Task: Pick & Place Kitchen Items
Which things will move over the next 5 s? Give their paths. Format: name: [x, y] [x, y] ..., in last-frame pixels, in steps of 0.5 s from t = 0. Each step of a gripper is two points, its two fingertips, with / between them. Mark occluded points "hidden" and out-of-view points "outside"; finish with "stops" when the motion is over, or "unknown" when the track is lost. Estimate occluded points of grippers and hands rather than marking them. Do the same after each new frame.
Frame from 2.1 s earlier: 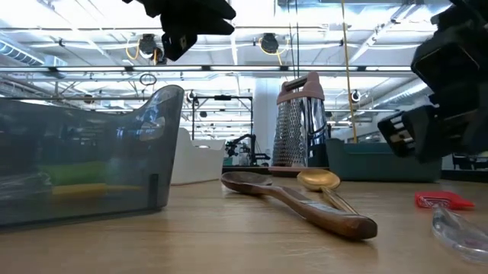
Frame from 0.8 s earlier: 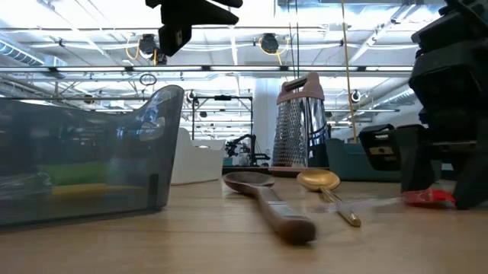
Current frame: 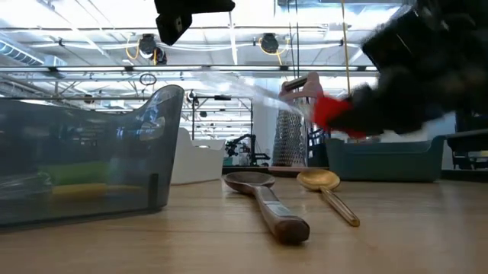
red spatula with clear handle: [282, 103] [253, 89] [252, 92] [251, 95] [250, 94] [248, 95] [204, 60] [161, 25] [101, 4] [53, 76] [64, 143]
robot's left gripper: [232, 4]/outside [235, 30]/[234, 16] [251, 73]/[249, 66] [241, 87]/[239, 81] [231, 104]/[229, 100] [230, 103]/[230, 102] [213, 87]/[213, 87] [149, 34]/[149, 33] outside outside outside
robot's right gripper: [326, 127]/[324, 127] [291, 107]/[289, 109] [290, 108]/[288, 111] [290, 110]/[289, 111] [290, 108]/[288, 110] [290, 109]/[288, 111] [295, 104]/[287, 113] [311, 99]/[298, 112] [317, 115]/[304, 125] stops

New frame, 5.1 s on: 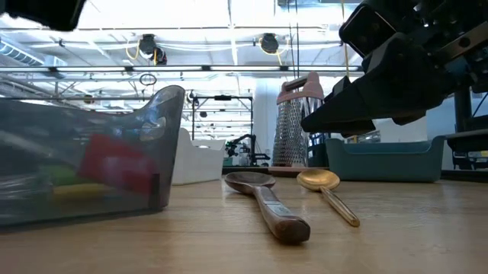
red spatula with clear handle: [67, 156] [61, 200] stops
gold metal spoon: [328, 193] [328, 193] [328, 193] [328, 193] [328, 193] [333, 194] [349, 181] [338, 112] [361, 94] [369, 78] [380, 114]
robot's left gripper: outside outside [125, 33]/[126, 20] [159, 28]/[162, 20] [159, 28]/[161, 20] [159, 28]/[162, 20] [159, 28]/[162, 20] [159, 28]/[162, 20] [160, 28]/[162, 20] [172, 34]/[175, 27] [173, 34]/[176, 28]
robot's right gripper: [317, 116]/[305, 126] [316, 117]/[304, 126] [294, 126]/[294, 133] [302, 163]/[308, 167] [309, 157]/[315, 162] [316, 177]/[322, 182] [313, 169]/[313, 169] [317, 62]/[317, 62] [356, 57]/[356, 57] [363, 39]/[363, 39] [365, 83]/[365, 83]

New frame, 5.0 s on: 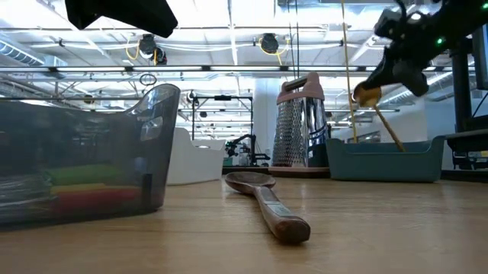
gold metal spoon: [380, 114] [391, 142] hidden hidden hidden hidden hidden hidden hidden hidden hidden
teal plastic basket: [385, 161] [412, 159] [417, 159] [423, 160] stops
robot's left gripper: [173, 34]/[176, 28] [172, 34]/[175, 28] [172, 34]/[175, 28] [172, 34]/[175, 28] [172, 34]/[175, 28] [172, 35]/[175, 28] [166, 38]/[169, 30] [139, 14]/outside outside outside outside
robot's right gripper: [365, 83]/[365, 83] [364, 116]/[364, 116] [360, 132]/[360, 132] [359, 133]/[358, 130] [352, 128]/[352, 122] [306, 29]/[304, 40] [324, 58]/[315, 77] [317, 91]/[307, 107] [319, 97]/[306, 108] [320, 98]/[303, 102] [308, 72]/[291, 71]

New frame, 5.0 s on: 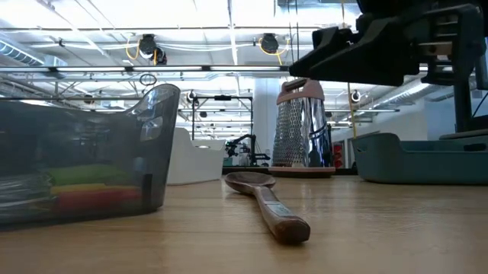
red spatula with clear handle: [61, 200] [61, 200] [61, 200] [67, 195] [82, 181] [79, 199] stops
lime green spoon: hidden hidden hidden hidden hidden hidden hidden hidden [38, 26] [139, 28] [237, 4]
translucent gray bin: [83, 160] [83, 160] [83, 160] [86, 154] [93, 139] [91, 160] stops
robot's left gripper: outside outside outside outside outside outside outside outside [25, 36]/[29, 35] [158, 30]/[161, 28] outside
robot's right gripper: [308, 72]/[291, 71] [307, 70]/[289, 65] [303, 61]/[287, 55] [303, 61]/[287, 55] [303, 61]/[287, 55] [304, 61]/[287, 55] [304, 61]/[287, 55] [304, 61]/[287, 55] [292, 16]/[279, 22] [278, 29]/[270, 39] [269, 41]/[265, 53]

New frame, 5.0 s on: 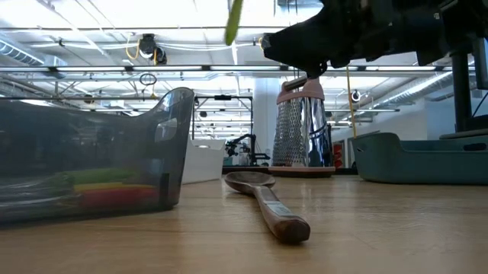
lime green spoon: [237, 4] [253, 16] [269, 28] [284, 40] [289, 49] [294, 58] [313, 81] [349, 96] [386, 119] [400, 137] [412, 152]
robot's left gripper: outside [279, 11]/[282, 9] [280, 3]/[283, 1] [288, 12]/[291, 10] [284, 23]/[288, 21] [283, 33]/[287, 30] [285, 47]/[295, 39] [286, 50]/[295, 43] stops
robot's right gripper: [269, 41]/[265, 53] [269, 37]/[265, 51] [265, 54]/[265, 64] [265, 55]/[265, 62] [266, 61]/[266, 62] [271, 76]/[271, 77] [317, 108]/[318, 107] [352, 114]/[353, 112] [404, 135]/[405, 133] [436, 161]/[437, 157] [432, 164]/[433, 160]

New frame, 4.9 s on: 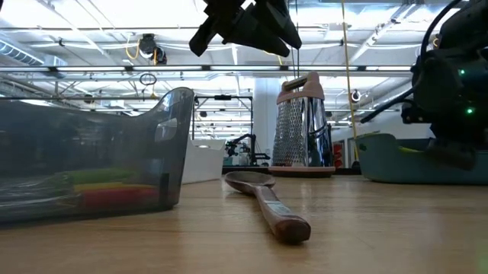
robot's left gripper: [288, 51]/[297, 44] [288, 51]/[297, 44] [288, 51]/[297, 44] [288, 51]/[297, 44] [290, 49]/[300, 40] [290, 48]/[300, 40] [292, 48]/[302, 39] [313, 55]/[324, 43] [319, 43]/[331, 31] [286, 72]/[298, 62] [273, 135]/[285, 128]
robot's right gripper: [436, 165]/[437, 162] [429, 165]/[432, 157] [425, 163]/[427, 155] [417, 157]/[419, 150] [416, 157]/[419, 150] [406, 149]/[409, 144] [354, 115]/[358, 114] [345, 107]/[348, 107] stops

